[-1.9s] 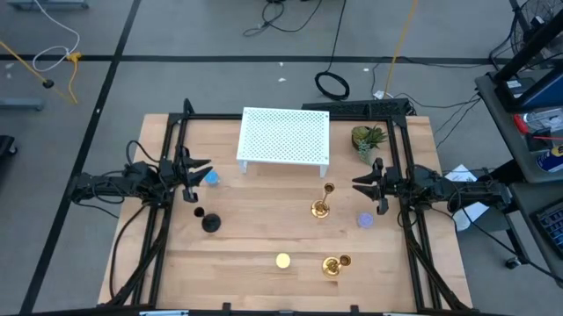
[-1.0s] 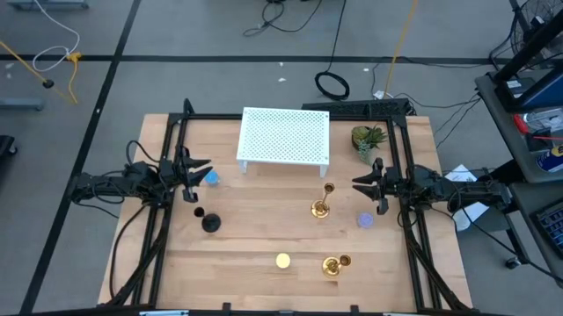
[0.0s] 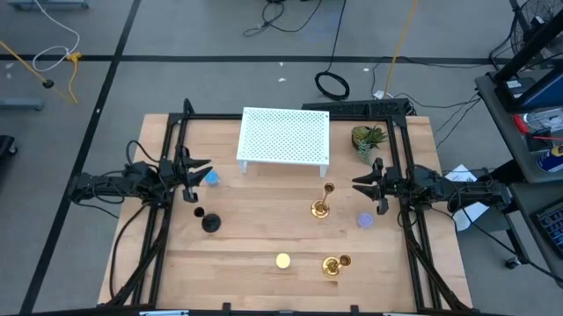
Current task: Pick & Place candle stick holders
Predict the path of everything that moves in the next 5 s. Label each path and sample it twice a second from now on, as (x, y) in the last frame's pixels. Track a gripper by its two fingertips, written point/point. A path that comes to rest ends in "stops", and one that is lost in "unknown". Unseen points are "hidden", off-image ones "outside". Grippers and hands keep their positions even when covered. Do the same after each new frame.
gold candlestick holder: (323, 202) (323, 202) (323, 202) (323, 202) (323, 202) (323, 202) (323, 202) (323, 202) (320, 199) (312, 193) (305, 186)
robot's left gripper: (211, 161)/(212, 167) (211, 161)/(212, 167) (209, 159)/(210, 165) (213, 163)/(214, 169) (216, 178)/(216, 184) (216, 178)/(216, 184) (215, 175)/(215, 181) stops
robot's right gripper: (352, 188)/(352, 183) (352, 188)/(352, 183) (352, 188)/(352, 183) (352, 188)/(352, 183) (353, 186)/(353, 181) (357, 183)/(357, 177) (344, 192)/(343, 179) (337, 200)/(335, 188) (321, 206)/(319, 193) (318, 196)/(317, 196) (305, 186)/(305, 185)

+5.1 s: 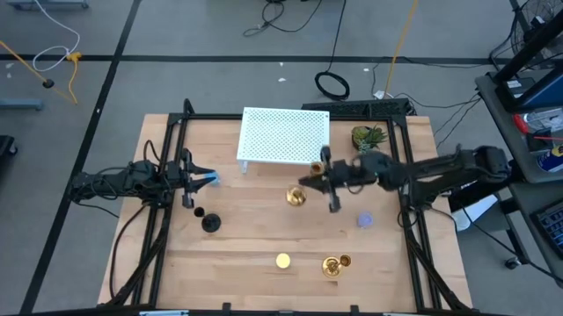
gold candlestick holder: (304, 185) (310, 123) (314, 106) stops
robot's left gripper: (215, 171)/(215, 178) (215, 171)/(215, 178) (215, 171)/(215, 178) (215, 171)/(215, 178) (217, 173)/(217, 179) (217, 188)/(216, 194) (217, 200)/(216, 205) (216, 202)/(216, 207) (214, 204)/(215, 210) (212, 210)/(212, 220) (212, 209)/(212, 218)
robot's right gripper: (299, 178)/(298, 177) (310, 101)/(310, 101) (310, 95)/(311, 94) (310, 96)/(311, 94) (308, 100)/(313, 94) (307, 102)/(314, 93) (305, 106)/(312, 98) (305, 108)/(313, 99) (303, 113)/(309, 103) (306, 110)/(314, 98) (319, 116)/(328, 105)

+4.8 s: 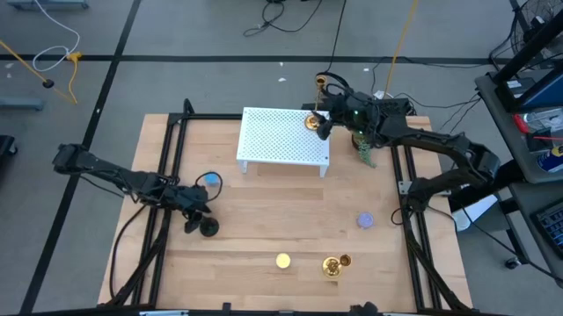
black candlestick holder: (206, 224) (206, 225) (206, 225) (207, 220) (209, 215) (214, 211) (222, 208) (230, 206) (241, 157) (247, 117) (248, 106)
robot's left gripper: (211, 213)/(211, 222) (208, 204)/(209, 214) (197, 221)/(198, 230) (208, 221)/(208, 226) (212, 222)/(212, 224) (211, 219)/(211, 228) (218, 212)/(218, 218) (231, 210)/(231, 211) (242, 154)/(242, 155) (257, 110)/(258, 110) (252, 101)/(253, 102)
robot's right gripper: (312, 110)/(321, 99) (322, 124)/(330, 112) (319, 133)/(325, 120) stops

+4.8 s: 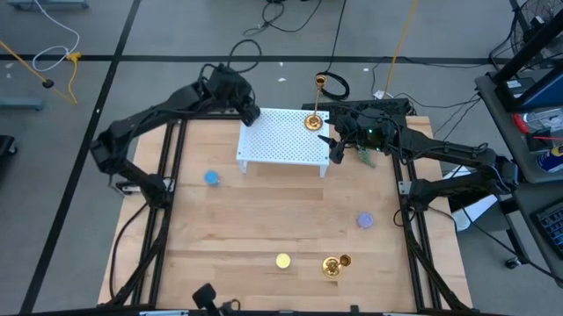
gold candlestick holder: (335, 265) (335, 265) (335, 265) (335, 265) (335, 265) (335, 265) (335, 265) (335, 265) (335, 265) (326, 259) (296, 196)
robot's left gripper: (251, 99)/(252, 100) (252, 102)/(253, 103) (251, 102)/(253, 104) (245, 99)/(251, 106) (233, 101)/(240, 110) (217, 108)/(222, 116) (219, 112)/(224, 120) stops
robot's right gripper: (318, 135)/(325, 121) (318, 135)/(325, 121) (318, 135)/(325, 121) (319, 135)/(325, 122) (318, 145)/(323, 131) (335, 207)/(327, 193) (351, 249)/(338, 237) (345, 268)/(332, 256) (335, 269)/(327, 260) (327, 260)/(325, 258) (297, 202)/(297, 201)

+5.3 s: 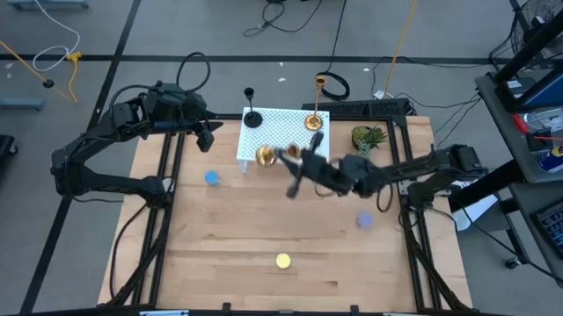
gold candlestick holder: (276, 154) (285, 111) (287, 108) stops
robot's left gripper: (217, 115)/(222, 122) (217, 115)/(222, 122) (217, 115)/(222, 122) (217, 115)/(222, 122) (217, 115)/(222, 122) (217, 116)/(222, 123) (209, 142)/(213, 149) (203, 170)/(208, 177) (212, 177)/(215, 184) (211, 176)/(215, 183) (212, 183)/(215, 190)
robot's right gripper: (276, 150)/(276, 150) (285, 103)/(285, 102) (286, 100)/(286, 99) (286, 102)/(287, 101) (287, 101)/(290, 99) (284, 104)/(291, 99) (293, 114)/(300, 109) (287, 132)/(294, 125) (286, 136)/(292, 130) stops

